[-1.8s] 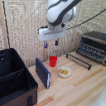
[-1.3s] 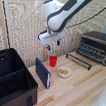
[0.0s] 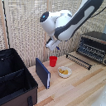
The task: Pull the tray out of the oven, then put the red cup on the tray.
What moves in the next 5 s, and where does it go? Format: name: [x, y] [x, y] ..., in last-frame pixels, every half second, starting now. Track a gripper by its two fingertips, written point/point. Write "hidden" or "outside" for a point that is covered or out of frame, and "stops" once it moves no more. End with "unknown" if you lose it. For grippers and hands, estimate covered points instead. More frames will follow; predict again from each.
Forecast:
gripper: [65, 41]/[59, 48] [69, 39]/[63, 47] [73, 39]/[69, 47] [77, 40]/[73, 47] [81, 41]/[77, 48] [83, 42]/[79, 49] [87, 44]/[83, 51] [92, 47]/[87, 53] [94, 48]/[89, 54] [93, 49]/[90, 53] [92, 49]/[92, 49]

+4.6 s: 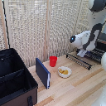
dark metal oven tray: [97, 47] [96, 47] [94, 48] [92, 49] stops
gripper: [93, 49]/[91, 52] [91, 49]/[91, 50] [86, 51]/[86, 52] [84, 53]/[84, 53] [83, 52]/[83, 53] [82, 45]/[78, 51] [78, 41]/[72, 47] [73, 43]/[66, 48] [71, 47]/[63, 50] [68, 48]/[60, 49] [66, 49]/[57, 48]

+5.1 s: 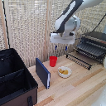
red cup: [53, 61] [53, 61] [53, 61] [54, 61] [55, 61] [56, 60] [56, 57] [56, 52] [59, 41] [66, 34] [76, 32]
gripper: [66, 49]/[57, 49] [66, 52]/[57, 51] [65, 57]/[56, 55] [65, 60]/[56, 59] [67, 63]/[58, 62] [64, 62]/[60, 62] [60, 60]/[60, 60] [60, 52]/[60, 52] [62, 41]/[62, 41] [70, 35]/[70, 35] [80, 32]/[80, 32]

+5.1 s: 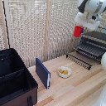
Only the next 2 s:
red cup: [78, 31] [84, 35] [87, 40] [87, 43] [87, 45]
gripper: [82, 32]/[82, 32] [90, 35]/[89, 35] [92, 41]/[92, 40] [92, 45]/[92, 45] [94, 42]/[92, 41]

